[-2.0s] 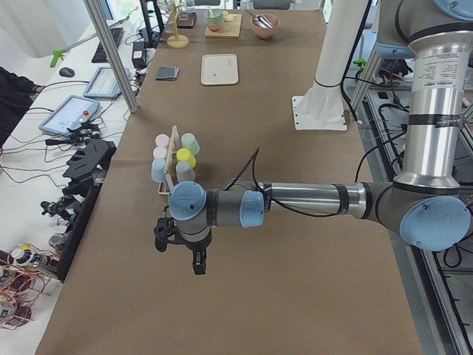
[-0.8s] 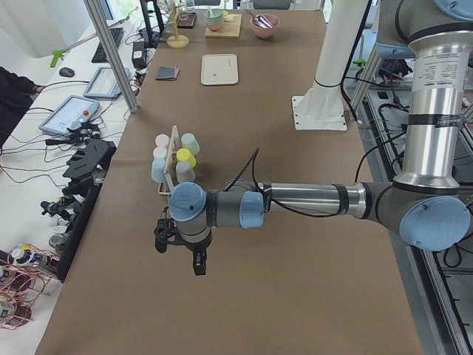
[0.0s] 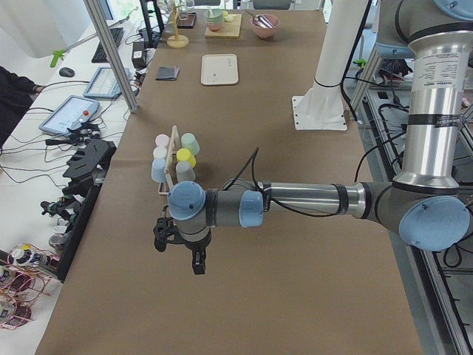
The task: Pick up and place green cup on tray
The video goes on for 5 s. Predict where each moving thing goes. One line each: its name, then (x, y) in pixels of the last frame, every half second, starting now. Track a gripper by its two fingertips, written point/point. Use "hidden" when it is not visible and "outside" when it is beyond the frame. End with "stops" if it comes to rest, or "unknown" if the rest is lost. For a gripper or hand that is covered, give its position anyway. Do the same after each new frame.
robot's left gripper: (202, 268)/(203, 240) (200, 266)/(201, 238) (193, 239)/(191, 213) (198, 186)/(197, 164) (204, 147)/(206, 128) (216, 129)/(222, 112) (215, 121)/(226, 109) (212, 116)/(232, 115) (211, 112)/(228, 122) (206, 113)/(219, 128) (204, 119)/(214, 135)
robot's right gripper: (238, 6)/outside (239, 5)/outside (234, 9)/(234, 3) (223, 30)/(223, 25) (214, 48)/(214, 43) (215, 53)/(215, 49) (216, 56)/(216, 52) stops

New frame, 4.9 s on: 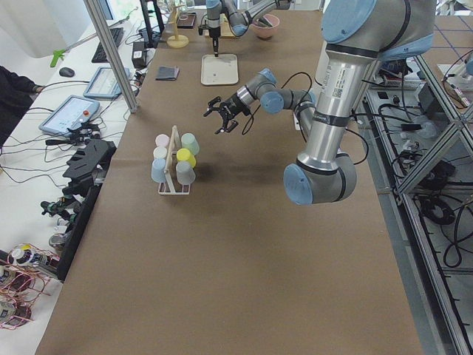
cream rectangular tray: (220, 70) (220, 70) (219, 71) (214, 76) (211, 82) (215, 97) (219, 108) (225, 111) (229, 113) stops
robot's left gripper: (204, 117)/(215, 133) (202, 129)/(211, 144) (202, 135)/(210, 150) (200, 134)/(207, 149) (196, 133)/(203, 147) (193, 136)/(200, 151) (189, 139)/(196, 154) (187, 140)/(194, 154) (186, 138)/(192, 152) (184, 140)/(188, 151) (179, 135)/(184, 146)
robot's right gripper: (216, 57)/(216, 55) (216, 57)/(216, 56) (215, 57)/(215, 56) (210, 57)/(210, 57) (211, 69)/(211, 68) (216, 83)/(216, 83) (219, 90)/(219, 89) (223, 93)/(223, 92) stops

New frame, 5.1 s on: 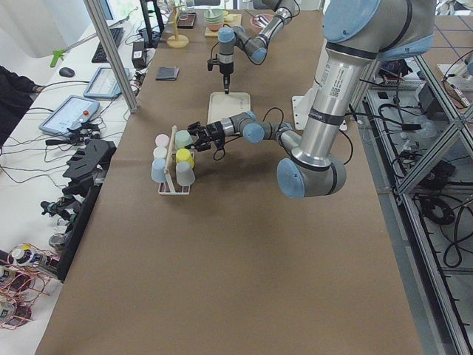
green cup: (184, 141) (184, 134) (188, 124) (193, 115) (199, 106) (210, 101) (218, 100) (226, 100) (227, 100) (229, 101) (230, 103)
robot's left gripper: (179, 135)/(183, 145) (180, 130)/(184, 141) (182, 117)/(186, 129) (187, 104)/(190, 118) (196, 99)/(203, 110) (205, 99)/(215, 102) (216, 96)/(227, 96) (221, 99)/(232, 98) (223, 100)/(234, 97) stops
robot's right gripper: (226, 94)/(226, 93) (224, 94)/(225, 86) (214, 72)/(215, 65) (213, 40)/(212, 32) (231, 16)/(230, 8) (246, 8)/(244, 1) stops

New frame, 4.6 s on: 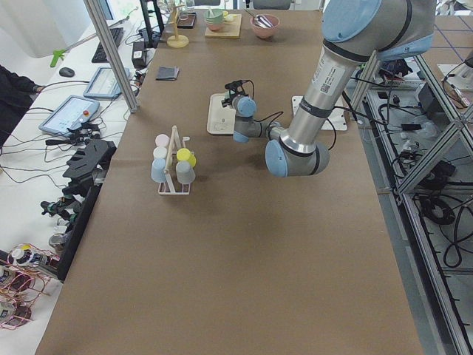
robot's left gripper: (226, 100)/(237, 97) (226, 102)/(237, 99) (225, 103)/(236, 100) (224, 102)/(237, 99) (223, 102)/(238, 98) (222, 96)/(237, 92) (211, 81)/(227, 77) (201, 61)/(216, 57) (177, 73)/(192, 68) (155, 106)/(170, 97) (153, 161)/(163, 142)

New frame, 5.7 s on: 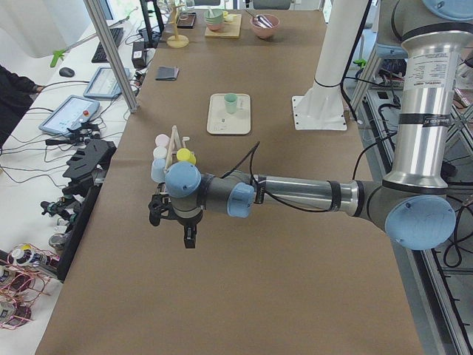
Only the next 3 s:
robot's left gripper: (191, 240)/(193, 214) (197, 259)/(199, 232) (198, 265)/(199, 237) stops

